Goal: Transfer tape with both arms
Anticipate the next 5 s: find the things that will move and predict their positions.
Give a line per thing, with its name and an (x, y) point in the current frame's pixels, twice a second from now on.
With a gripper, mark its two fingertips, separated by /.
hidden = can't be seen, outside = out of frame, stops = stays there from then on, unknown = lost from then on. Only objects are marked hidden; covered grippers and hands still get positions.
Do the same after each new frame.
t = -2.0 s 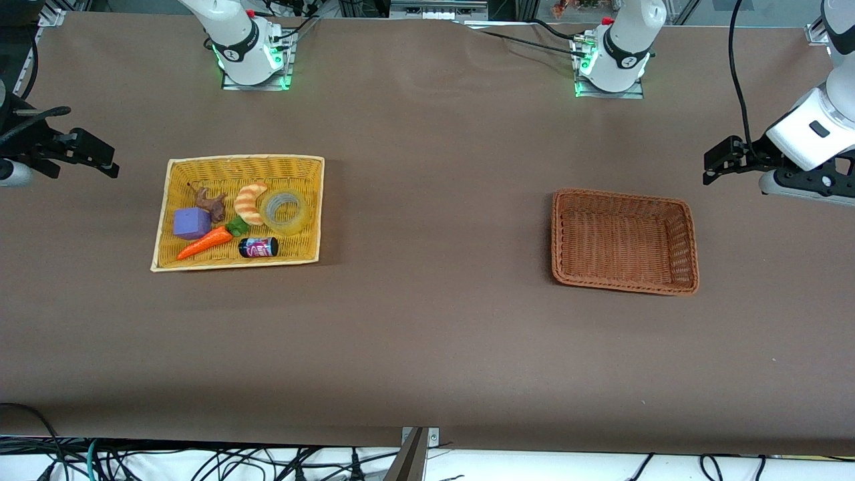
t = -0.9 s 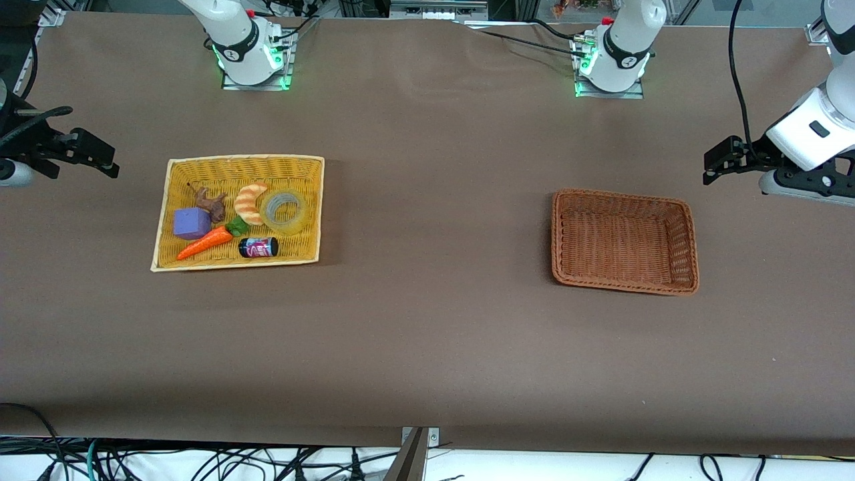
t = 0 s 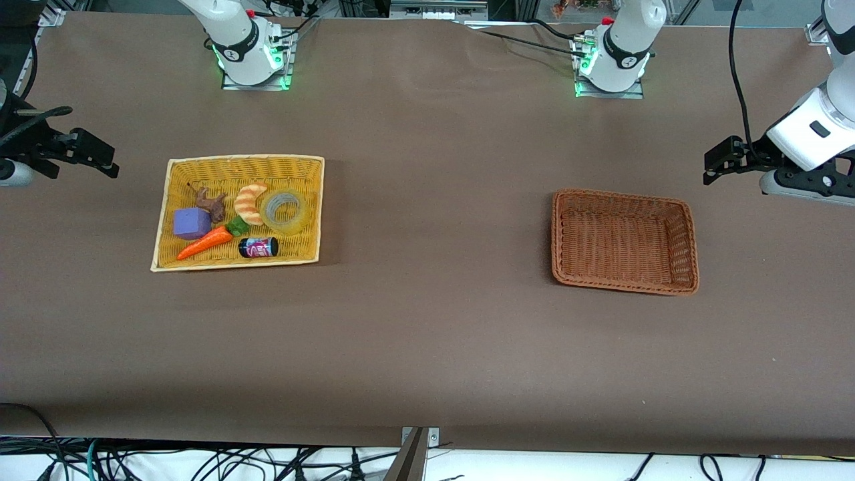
robot's right gripper: (59, 173)/(114, 173) (57, 173)/(112, 173) (54, 173)/(109, 173) (84, 192)/(134, 193) (149, 216)/(191, 215) (223, 202)/(261, 204) (232, 201)/(268, 202) (249, 205)/(284, 205) (253, 211)/(287, 210) (263, 213)/(281, 213) (263, 216)/(271, 216)

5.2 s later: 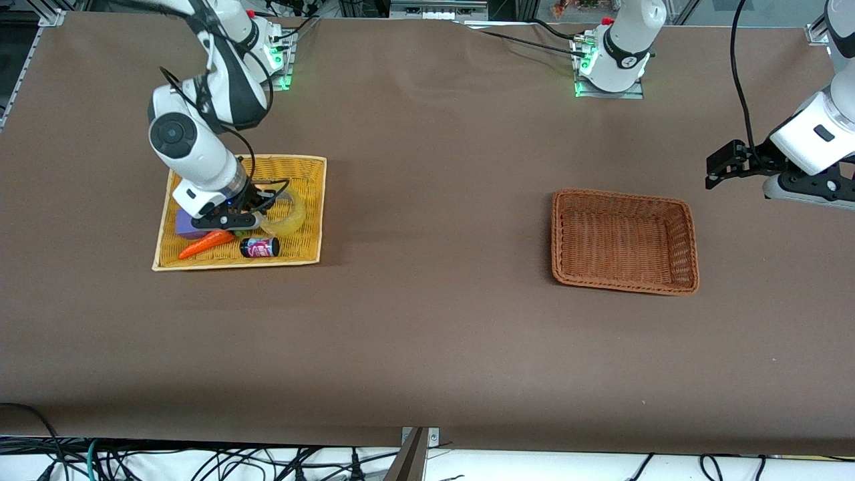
yellow tape roll: (282, 212) (364, 208) (417, 210) (445, 217) (452, 218) (452, 218) (452, 218) (452, 218) (452, 218) (452, 218) (460, 210)
robot's left gripper: (709, 185)/(763, 194) (709, 185)/(763, 194) (709, 185)/(763, 194) (709, 185)/(763, 194) (708, 187)/(762, 196) (709, 188)/(763, 196) (673, 190)/(722, 201) (567, 188)/(606, 209) (483, 202)/(517, 221) (453, 220)/(483, 237) (454, 224)/(469, 234)
robot's right gripper: (254, 212)/(262, 211) (319, 199)/(329, 200) (413, 210)/(421, 212) (428, 216)/(435, 218) (426, 213)/(446, 217) (367, 229)/(409, 232) (197, 239)/(246, 238) (47, 212)/(104, 209) (43, 164)/(101, 164) (46, 169)/(105, 168) (49, 174)/(107, 173)

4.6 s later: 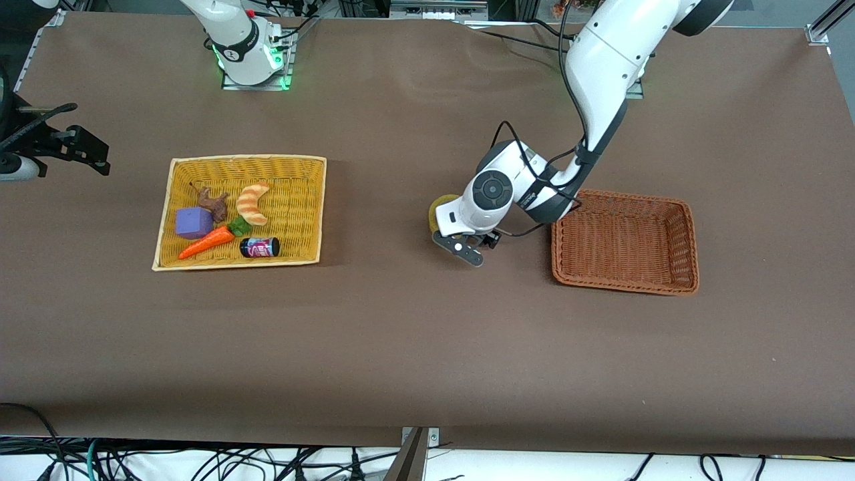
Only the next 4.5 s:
yellow tape roll: (452, 218) (463, 208) (474, 198) (579, 199) (644, 238) (638, 244) (624, 246) stops
robot's left gripper: (453, 223)/(480, 240) (459, 224)/(469, 230) (489, 208)/(496, 213) (597, 202)/(607, 204) (670, 239)/(680, 239) (636, 246)/(646, 247) (652, 256)/(694, 259) (701, 223)/(754, 222) (701, 194)/(754, 196) (711, 192)/(765, 197)

